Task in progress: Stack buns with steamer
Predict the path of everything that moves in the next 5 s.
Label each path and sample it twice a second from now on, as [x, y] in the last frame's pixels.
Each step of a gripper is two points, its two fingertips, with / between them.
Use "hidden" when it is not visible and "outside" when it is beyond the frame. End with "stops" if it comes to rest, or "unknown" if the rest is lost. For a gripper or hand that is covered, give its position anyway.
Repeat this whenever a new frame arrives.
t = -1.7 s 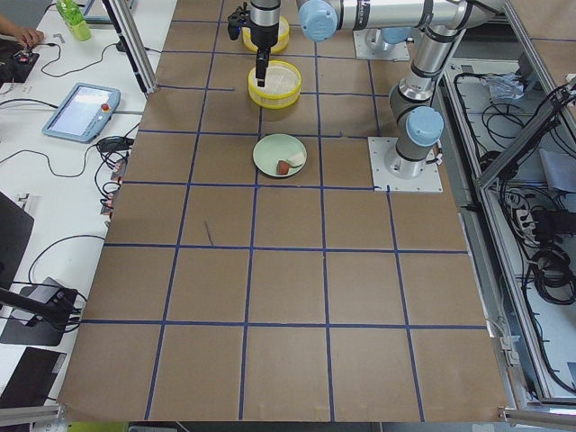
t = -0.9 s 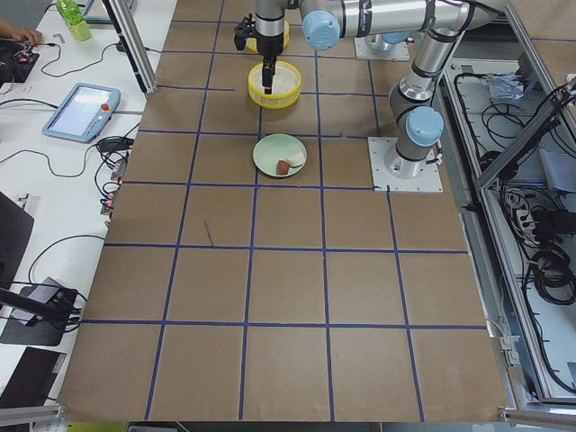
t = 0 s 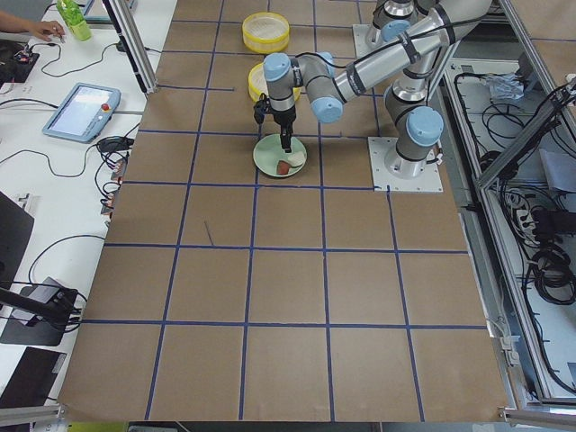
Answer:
white bun: [295, 159] [295, 159] [295, 158] [291, 140] [285, 100] [278, 78] [275, 80] [274, 85] [274, 86] hidden hidden
yellow steamer tray: [265, 32] [265, 32] [265, 32] [265, 32] [265, 32] [263, 30] [257, 23] [256, 41] [259, 59] [265, 69] [271, 71]
robot's left gripper: [288, 151]/[290, 133] [294, 163]/[295, 147] [296, 163]/[297, 152] [290, 148]/[290, 147] [281, 102]/[281, 100] [274, 72]/[274, 71] [273, 76]/[271, 65] [268, 84]/[268, 68] [257, 101]/[259, 85] [260, 136]/[264, 119] [269, 153]/[273, 138]
robot's right gripper: outside outside outside [266, 14]/[265, 5] [266, 19]/[266, 15] [264, 14]/[264, 13] [259, 9]/[259, 8] [259, 27]/[259, 26] [264, 41]/[264, 40] [269, 50]/[269, 49] [274, 55]/[274, 54]

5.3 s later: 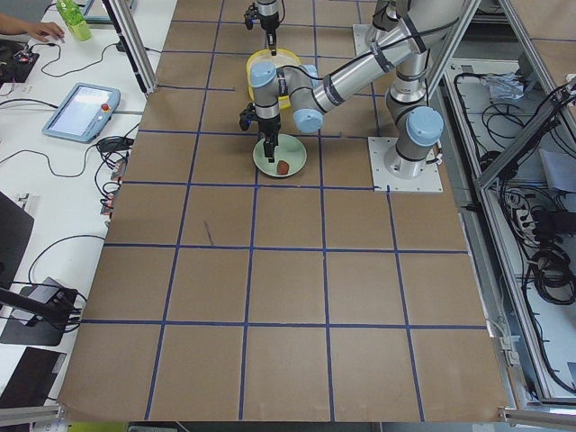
reddish-brown bun: [283, 167] [282, 167] [282, 166] [279, 140] [276, 105] [272, 69] [270, 68] [268, 73] stops
robot's left gripper: [273, 162]/[276, 146] [276, 171]/[279, 158] [279, 167]/[280, 164] [272, 154]/[272, 153] [263, 103]/[263, 102] [268, 65]/[268, 65] [268, 66]/[268, 60] [263, 72]/[263, 55] [260, 88]/[262, 71] [277, 77]/[277, 58] [278, 75]/[278, 57]
robot's right gripper: [275, 56]/[275, 55] [277, 57]/[277, 55] [272, 47]/[273, 38] [271, 4]/outside outside stops

